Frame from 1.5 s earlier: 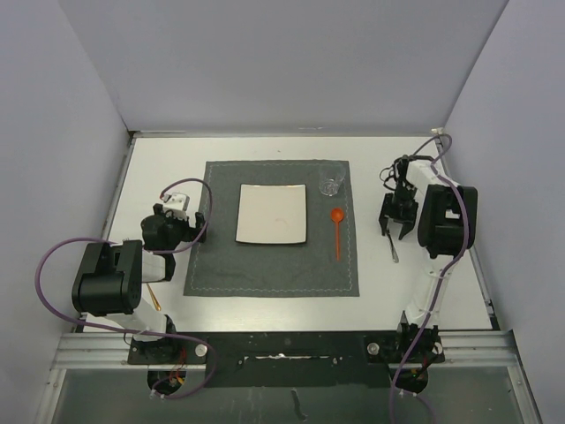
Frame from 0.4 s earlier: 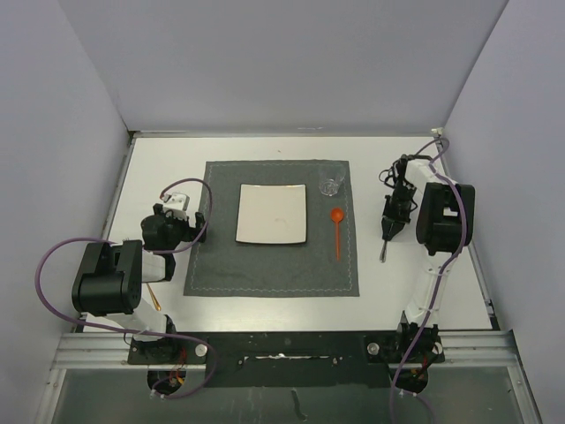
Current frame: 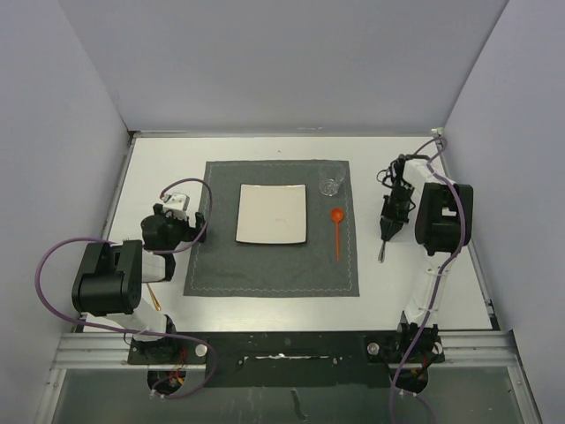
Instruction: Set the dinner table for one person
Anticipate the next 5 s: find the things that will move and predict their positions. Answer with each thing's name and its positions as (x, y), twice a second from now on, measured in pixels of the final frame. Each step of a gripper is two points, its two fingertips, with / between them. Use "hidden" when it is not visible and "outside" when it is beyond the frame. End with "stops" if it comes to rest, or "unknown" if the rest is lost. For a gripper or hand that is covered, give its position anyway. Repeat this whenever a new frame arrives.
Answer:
silver table knife: (386, 238) (384, 232) (383, 226) (381, 225) (381, 225) (381, 225) (383, 226) (384, 227) (382, 225) (380, 220) (372, 218)
robot's right gripper: (383, 239)/(387, 240) (380, 225)/(383, 226) (381, 223)/(382, 224) (376, 228)/(381, 230) (373, 224)/(378, 227) (375, 224)/(381, 227) (379, 229)/(385, 232) (380, 229)/(384, 232) (381, 230)/(383, 231) (378, 222)/(380, 223) (378, 218)/(379, 219)

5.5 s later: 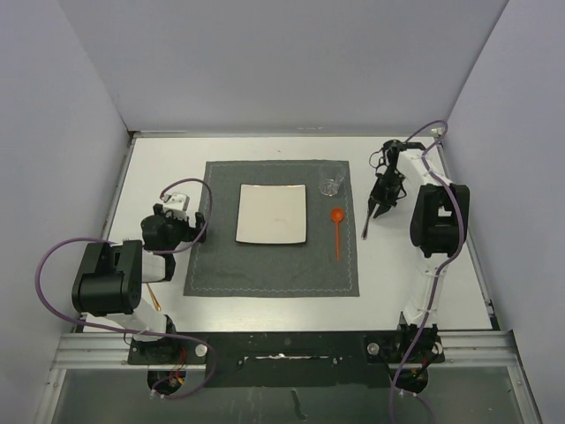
robot's right gripper: (370, 215)/(374, 217) (363, 215)/(367, 217) (365, 214)/(370, 216) (369, 213)/(374, 215) (369, 218)/(373, 221) (369, 219)/(371, 220) (370, 218)/(372, 219) (371, 210)/(373, 211) (365, 211)/(367, 212) (362, 213)/(364, 214) (357, 218)/(359, 219)

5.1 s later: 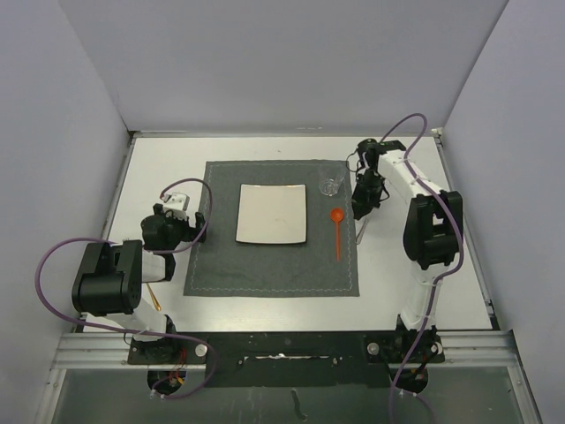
silver table knife: (365, 221) (365, 221) (365, 220) (365, 219) (365, 219) (368, 218) (366, 219) (362, 218) (356, 219) (345, 220) (333, 222)
robot's right gripper: (357, 218)/(359, 219) (365, 222)/(369, 224) (360, 222)/(366, 226) (361, 222)/(365, 224) (363, 222)/(366, 224) (368, 220)/(371, 222) (366, 220)/(369, 220) (363, 221)/(366, 222) (355, 220)/(358, 220) (344, 220)/(347, 221) (331, 223)/(335, 223)

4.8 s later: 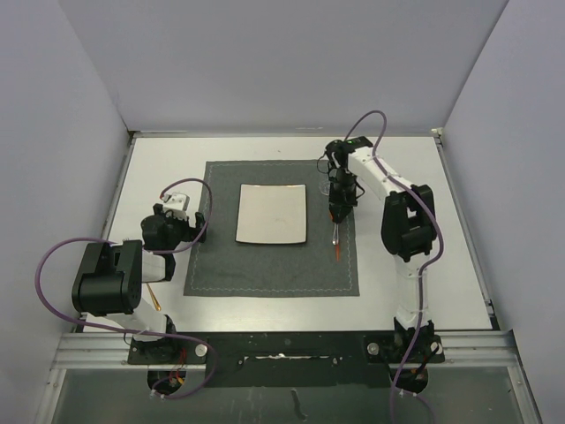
silver table knife: (337, 221) (328, 223) (325, 224) (323, 227) (322, 228) (320, 227) (319, 227) (320, 226) (320, 225) (321, 228) (317, 229)
robot's right gripper: (336, 221)/(339, 221) (326, 223)/(330, 223) (323, 226)/(326, 226) (321, 228)/(324, 228) (320, 228)/(323, 228) (319, 227)/(322, 228) (318, 227)/(321, 227) (319, 227)/(322, 227) (320, 225)/(322, 225) (321, 229)/(324, 229) (320, 230)/(322, 230)

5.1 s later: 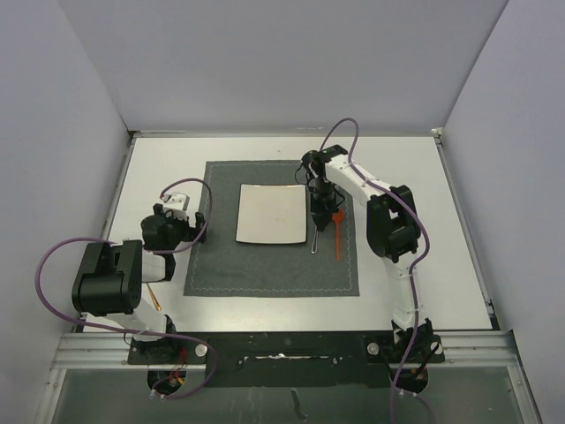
robot's right gripper: (320, 230)/(321, 230) (310, 202)/(315, 202) (307, 217)/(311, 217) (321, 246)/(322, 246) (314, 236)/(315, 236) (312, 237)/(313, 237) (312, 239)/(314, 239) (314, 239)/(315, 239) (315, 239)/(317, 240) (315, 240)/(317, 240) (315, 229)/(321, 230)

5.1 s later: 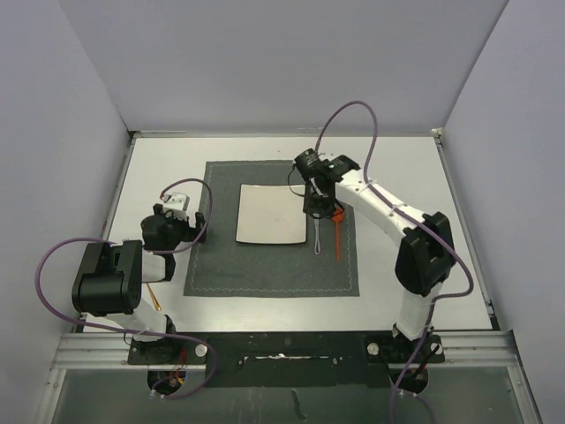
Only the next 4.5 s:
robot's right gripper: (312, 214)/(320, 215) (315, 217)/(324, 218) (320, 226)/(328, 226) (320, 225)/(327, 225) (316, 230)/(322, 230) (318, 230)/(320, 230) (320, 232)/(322, 231) stops

